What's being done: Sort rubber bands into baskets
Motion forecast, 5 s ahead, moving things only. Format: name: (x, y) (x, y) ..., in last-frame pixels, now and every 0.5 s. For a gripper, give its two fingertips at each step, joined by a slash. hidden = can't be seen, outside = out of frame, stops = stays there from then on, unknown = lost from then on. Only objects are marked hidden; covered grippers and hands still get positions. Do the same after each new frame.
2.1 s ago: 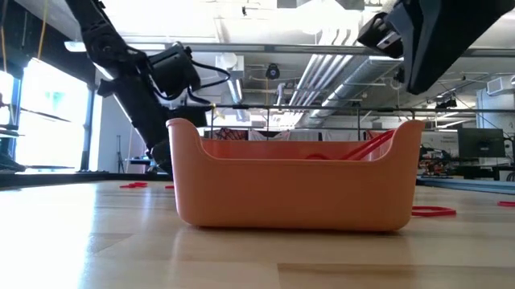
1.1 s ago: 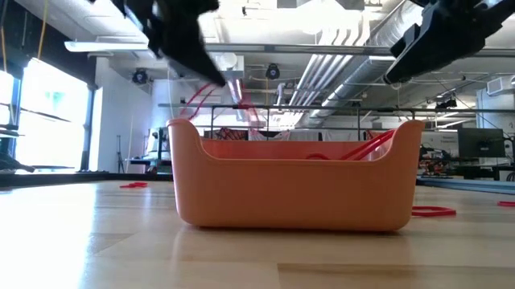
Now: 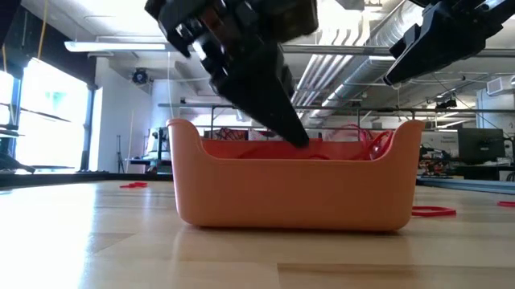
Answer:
orange plastic basket: (295, 178) (292, 179) (290, 179) (287, 179) (287, 179) (287, 179) (287, 179) (285, 179) (283, 178) stops
red rubber band: (317, 146) (322, 148) (326, 150) (329, 152) (331, 157) (332, 158) hidden hidden hidden (320, 165) (320, 165)
robot's left gripper: (303, 144)/(303, 144) (293, 183)/(293, 183) (324, 139)/(323, 135) (313, 173)/(313, 173) (332, 123)/(332, 123) (338, 146)/(338, 146) (339, 173)/(339, 173) (334, 176)/(334, 176) (325, 149)/(324, 150) (321, 77)/(314, 74) (274, 43)/(266, 33)
robot's right gripper: (389, 80)/(389, 80) (394, 83)/(394, 83) (396, 85)/(396, 85) (397, 87)/(397, 87) (400, 90)/(400, 90) (403, 96)/(403, 96) (404, 97)/(404, 97) (406, 99)/(406, 99) (407, 100)/(407, 100) (426, 111)/(419, 115) (424, 177)/(400, 176)

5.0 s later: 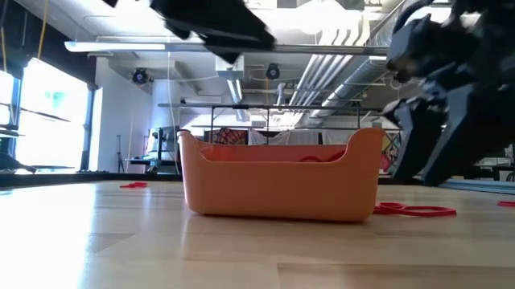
orange plastic basket: (281, 177) (281, 177) (281, 177) (281, 177) (281, 177) (284, 177) (288, 177) (292, 177) stops
red rubber band: (409, 210) (411, 210) (402, 180) (363, 97) (322, 104) (318, 124) (323, 142) (327, 159) stops
robot's left gripper: (274, 43)/(266, 33) (185, 63)/(171, 52) (156, 87)/(142, 76) (155, 101)/(145, 92) (159, 109)/(151, 101) (174, 109)/(167, 103) (175, 109)/(168, 103) (199, 120)/(200, 115) (186, 126)/(188, 123) (128, 159)/(133, 159) (133, 171)/(144, 172)
robot's right gripper: (424, 177)/(400, 176) (409, 213)/(395, 212) (402, 182)/(402, 182) (368, 74)/(368, 74) (315, 47)/(315, 47) (315, 149)/(315, 149) (321, 157)/(320, 157) (325, 130)/(315, 132) (298, 112)/(298, 112) (322, 83)/(322, 83) (345, 89)/(345, 89)

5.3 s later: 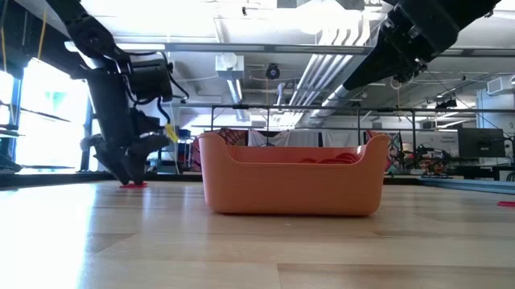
red rubber band: (134, 185) (136, 185) (147, 173) (159, 161) (170, 149) (214, 116) (257, 83) (268, 102) (283, 124) (283, 147) (286, 165)
robot's left gripper: (127, 183)/(139, 185) (135, 185)/(138, 187) (141, 182)/(141, 182) (151, 172)/(151, 172) (175, 128)/(175, 128) (214, 78)/(214, 78) (257, 60)/(257, 60) (277, 78)/(277, 78) (295, 106)/(295, 106) (295, 123)/(295, 123) (286, 131)/(285, 130)
robot's right gripper: (347, 87)/(347, 87) (342, 84)/(342, 84) (322, 91)/(322, 91) (321, 92)/(321, 92) (319, 94)/(319, 94) (329, 114)/(329, 114) (332, 113)/(332, 113) (356, 87)/(356, 87) (374, 96)/(374, 96) (385, 107)/(385, 107) (394, 116)/(394, 116)

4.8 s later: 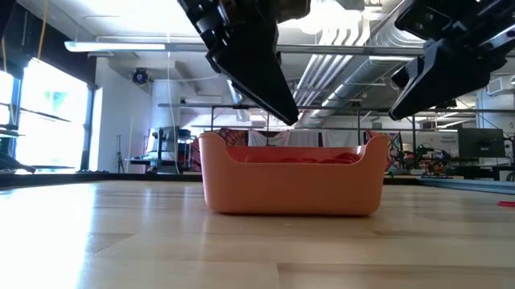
red rubber band: (508, 204) (508, 204) (508, 204) (508, 204) (508, 204) (508, 204) (508, 204) (508, 204) (508, 204) (508, 187) (480, 145)
robot's left gripper: (293, 123)/(293, 118) (288, 126)/(288, 123) (274, 98)/(273, 89) (249, 86)/(246, 75) (246, 87)/(243, 76) (246, 88)/(242, 77) (248, 85)/(246, 78) (258, 59)/(255, 49) (267, 44)/(264, 31) (264, 53)/(261, 41) (262, 56)/(258, 44)
robot's right gripper: (395, 116)/(395, 116) (398, 117)/(397, 117) (466, 130)/(457, 133) outside outside outside outside outside outside outside (511, 140)/(511, 140)

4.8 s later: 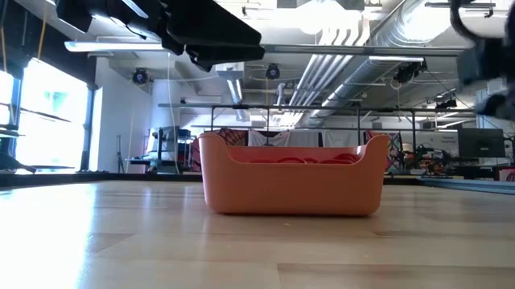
red rubber band: (508, 174) (458, 110) (366, 76) (323, 111) (296, 162) (287, 163) (280, 162) stops
robot's left gripper: (264, 52)/(260, 40) (258, 64)/(252, 53) (243, 90)/(236, 82) (220, 68)/(211, 59) (217, 73)/(207, 65) (220, 69)/(210, 59) (230, 61)/(222, 51) (247, 59)/(242, 50) (257, 50)/(254, 41) (254, 37)/(252, 28) (255, 37)/(253, 28)
robot's right gripper: outside (465, 85)/(465, 85) (362, 44)/(362, 44) (301, 108)/(301, 108) (299, 180)/(297, 180) (303, 153)/(296, 152) (303, 117)/(302, 117) (342, 96)/(342, 96) (377, 94)/(377, 94) (393, 98)/(393, 98) (392, 96)/(392, 96)

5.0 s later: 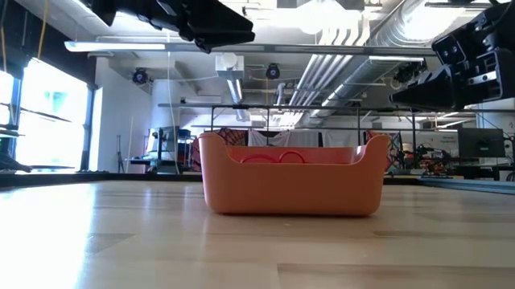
robot's left gripper: (255, 37)/(253, 28) (235, 53)/(233, 45) (189, 55)/(185, 46) (162, 61)/(157, 54) (144, 52)/(138, 44) (132, 43)/(125, 35) (141, 69)/(137, 63) (139, 68)/(134, 60) (140, 82)/(135, 74) stops
robot's right gripper: (392, 96)/(392, 96) (393, 100)/(393, 100) (391, 97)/(391, 97) (388, 98)/(388, 98) (386, 95)/(386, 95) (382, 89)/(382, 89) (388, 87)/(388, 87) (397, 77)/(397, 77) (393, 85)/(393, 85) stops

